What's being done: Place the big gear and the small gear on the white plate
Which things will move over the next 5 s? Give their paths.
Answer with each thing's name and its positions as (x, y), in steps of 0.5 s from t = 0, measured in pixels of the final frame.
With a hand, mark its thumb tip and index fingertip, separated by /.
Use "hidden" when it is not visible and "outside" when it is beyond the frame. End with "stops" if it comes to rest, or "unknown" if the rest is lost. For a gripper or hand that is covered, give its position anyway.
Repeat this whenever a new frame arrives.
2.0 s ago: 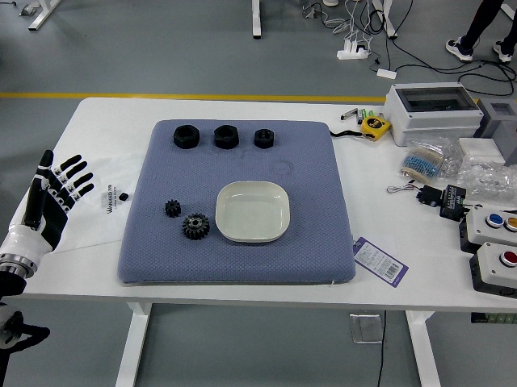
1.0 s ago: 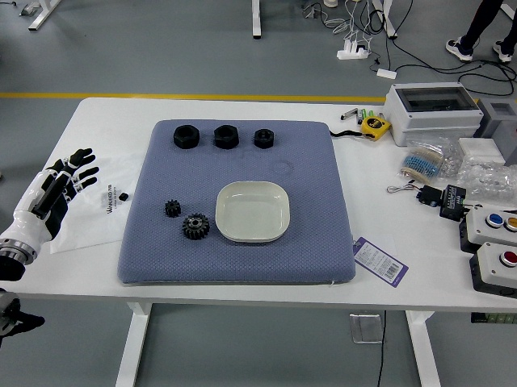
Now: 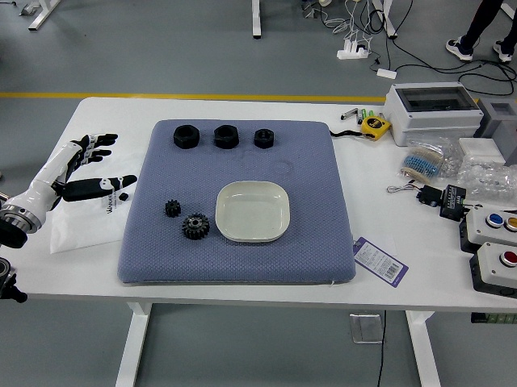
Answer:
white and black robot hand: (135, 178)/(116, 136) (142, 185)/(149, 136) (158, 196)/(180, 158) (168, 219)/(194, 189) (175, 223)/(196, 200) (167, 220)/(190, 199) (166, 218)/(186, 198) stops

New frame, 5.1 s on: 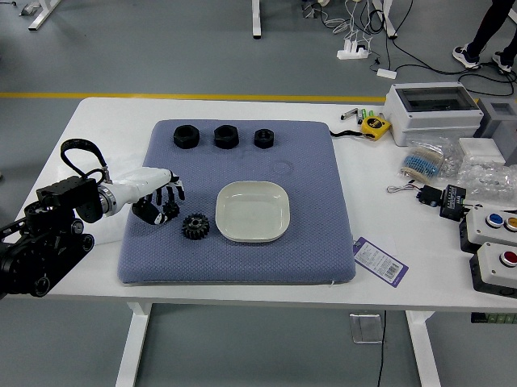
small black gear: (171, 210) (179, 197) (221, 199) (238, 208) (230, 212) stops
white and black robot hand: (166, 219)/(183, 199) (174, 206)/(191, 186) (215, 209)/(233, 188) (245, 215)/(256, 185) (244, 215)/(247, 172) (210, 221)/(218, 176) (194, 240)/(217, 200) (187, 238)/(212, 205) (185, 235)/(207, 210) (187, 239)/(207, 214) (189, 237)/(208, 212)

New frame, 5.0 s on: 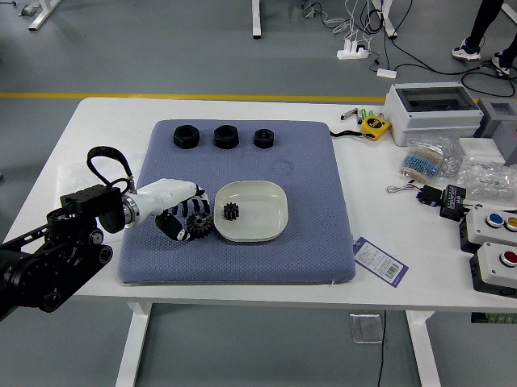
big black gear: (200, 225) (186, 217) (192, 202) (229, 194) (263, 194) (260, 195) (260, 193) (263, 201) (265, 216) stops
white and black robot hand: (189, 237)/(208, 212) (176, 230)/(194, 204) (182, 215)/(199, 188) (220, 207)/(237, 180) (254, 207)/(271, 181) (252, 208)/(266, 180) (252, 206)/(266, 178) (253, 211)/(269, 176) (255, 219)/(272, 172) (251, 195)/(253, 144) (217, 164)/(203, 124)

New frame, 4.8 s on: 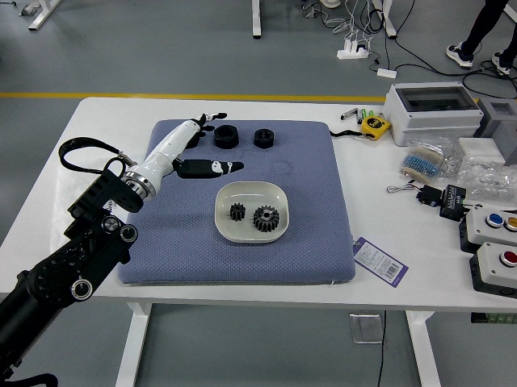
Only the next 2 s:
white and black robot hand: (242, 165)/(225, 115) (179, 162)/(170, 137) (100, 173)/(90, 156) (40, 152)/(47, 148) (40, 150)/(61, 152)

